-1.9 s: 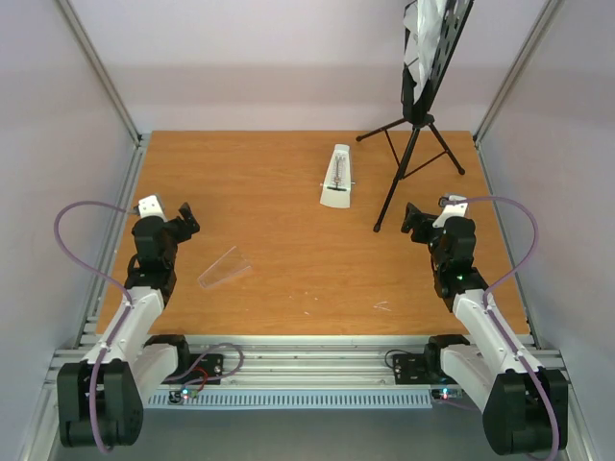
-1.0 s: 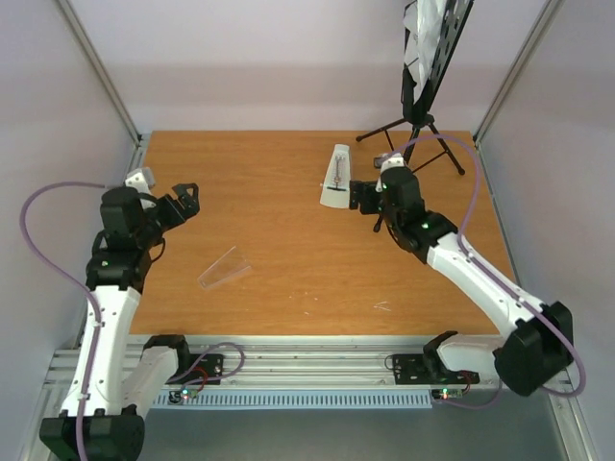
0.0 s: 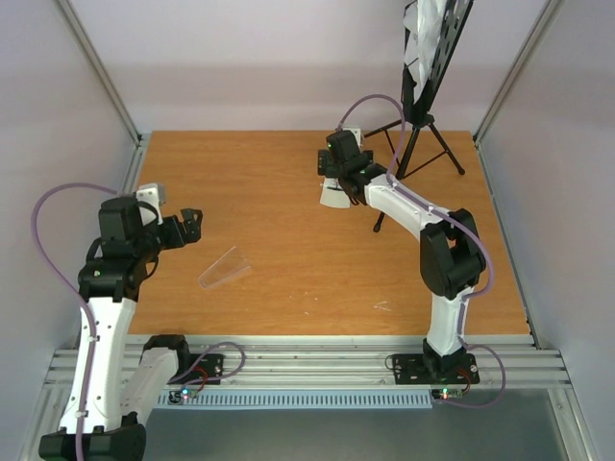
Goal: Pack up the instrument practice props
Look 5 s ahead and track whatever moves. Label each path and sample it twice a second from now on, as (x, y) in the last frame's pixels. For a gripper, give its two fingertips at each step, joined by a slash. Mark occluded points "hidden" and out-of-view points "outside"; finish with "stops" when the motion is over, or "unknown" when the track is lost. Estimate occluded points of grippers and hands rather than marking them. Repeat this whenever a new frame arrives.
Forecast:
white metronome: (337, 178) (337, 178) (337, 178) (334, 199) (331, 220) (335, 247) (336, 258) (336, 258) (333, 257) (330, 257) (327, 256)
robot's left gripper: (164, 218)/(201, 213) (168, 220)/(205, 215) (172, 220)/(207, 216) (172, 220)/(208, 216) (172, 220)/(208, 217) (173, 221)/(208, 218) (173, 221)/(208, 218) (177, 221)/(212, 219) (241, 217)/(271, 222) (252, 207)/(281, 211) (252, 210)/(281, 214)
robot's right gripper: (324, 153)/(357, 152) (323, 151)/(350, 150) (325, 157)/(351, 156) (328, 157)/(349, 155) (321, 186)/(342, 182) (322, 228)/(345, 224) (320, 238)/(357, 236) (335, 238)/(371, 224) (341, 273)/(366, 261) (329, 283)/(352, 273) (316, 288)/(339, 271)

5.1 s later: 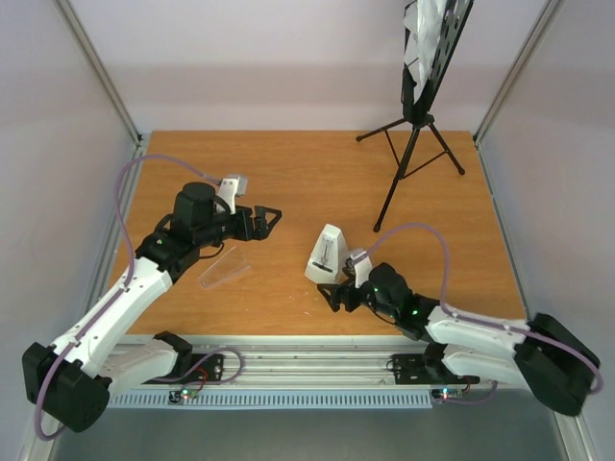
robot's left gripper: (253, 209)/(282, 214) (287, 215)/(310, 225) (294, 216)/(316, 227) (298, 221)/(319, 231) (298, 221)/(319, 232) (297, 220)/(318, 231) (297, 220)/(318, 231) (297, 220)/(318, 232) (302, 225)/(321, 237) (311, 229)/(328, 242) (316, 222)/(332, 235)
robot's right gripper: (318, 285)/(342, 267) (334, 261)/(362, 240) (325, 249)/(349, 221) (317, 246)/(339, 217) (317, 244)/(339, 216) (322, 244)/(345, 218) (324, 246)/(347, 222) (326, 246)/(348, 222) (326, 247)/(347, 223) (326, 242)/(346, 219) (327, 241)/(348, 218)

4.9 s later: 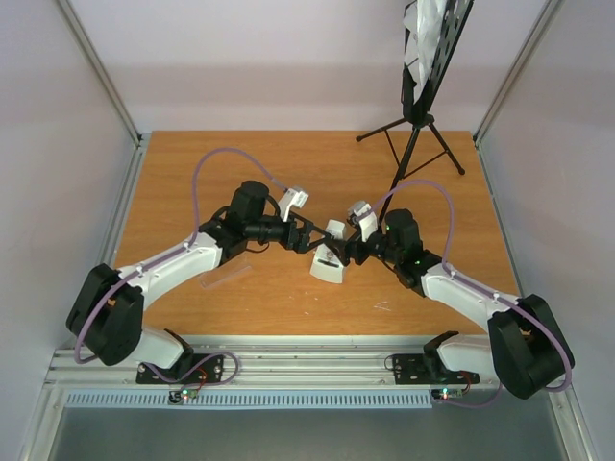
robot's left gripper: (315, 225)/(331, 238) (320, 223)/(338, 236) (321, 224)/(340, 236) (323, 224)/(342, 236) (319, 221)/(339, 233) (311, 213)/(333, 228) (311, 214)/(331, 224) (306, 212)/(327, 220) stops
robot's right gripper: (326, 240)/(346, 217) (333, 246)/(355, 224) (332, 256)/(353, 235) (321, 269)/(340, 247) (319, 269)/(341, 245) (330, 254)/(356, 231) (320, 249)/(342, 221) (313, 247)/(334, 218) (312, 240)/(334, 213) (315, 243)/(337, 216) (316, 246)/(337, 219)

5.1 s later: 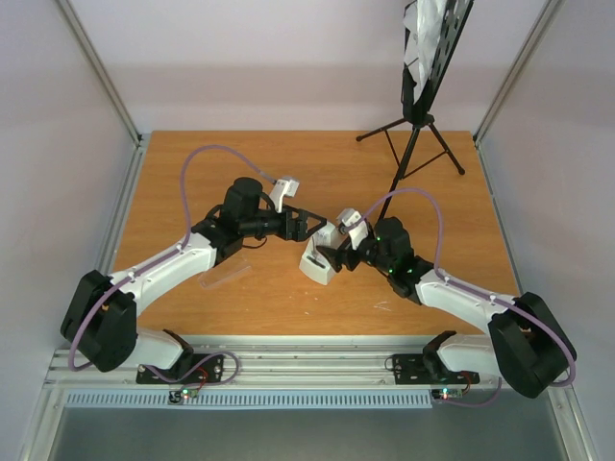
robot's left gripper: (307, 214)/(327, 222) (308, 214)/(327, 222) (308, 214)/(327, 222) (308, 214)/(327, 222) (308, 214)/(328, 223) (310, 215)/(328, 224) (313, 219)/(330, 228) (315, 223)/(332, 232) (319, 221)/(336, 230) stops

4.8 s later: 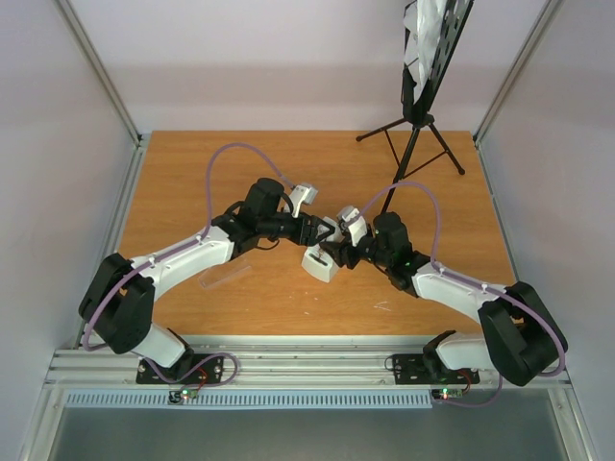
robot's left gripper: (321, 224)/(336, 231) (321, 224)/(335, 231) (321, 224)/(336, 231) (314, 220)/(336, 233) (277, 232)/(305, 243) (206, 263)/(239, 254) (187, 287)/(209, 274) (194, 287)/(208, 279) (195, 287)/(205, 280) stops
robot's right gripper: (320, 242)/(333, 225) (319, 240)/(332, 224) (318, 241)/(333, 223) (320, 244)/(340, 219) (334, 247)/(356, 223) (347, 237)/(372, 220) (358, 234)/(386, 220) stops

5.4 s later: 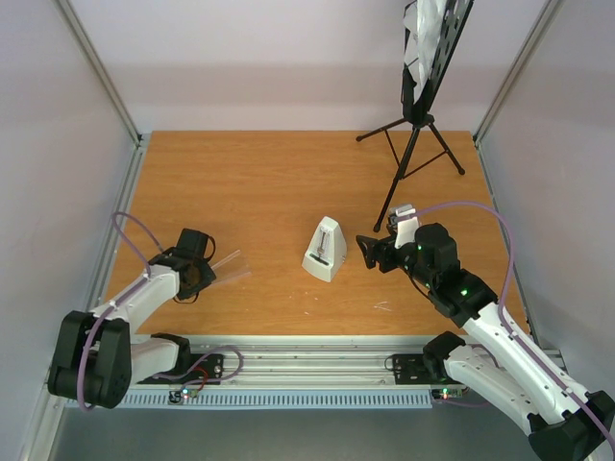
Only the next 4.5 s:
clear plastic metronome cover: (226, 270) (228, 270) (226, 268) (225, 267) (236, 272) (250, 282) (260, 290) (261, 292) stops
robot's left gripper: (197, 283)/(202, 280) (196, 283)/(203, 279) (199, 279)/(201, 278) (198, 276)/(198, 276) (204, 278)/(204, 278) (226, 288)/(226, 288) (237, 294)/(237, 294) (240, 296)/(240, 296) (240, 297)/(240, 297) (220, 295)/(251, 291)
robot's right gripper: (357, 236)/(385, 223) (356, 237)/(384, 224) (355, 237)/(384, 224) (353, 240)/(381, 226) (330, 263)/(349, 240) (275, 319)/(283, 290) (266, 323)/(274, 299) (266, 315)/(272, 299) (268, 311)/(269, 307) (270, 309)/(270, 308)

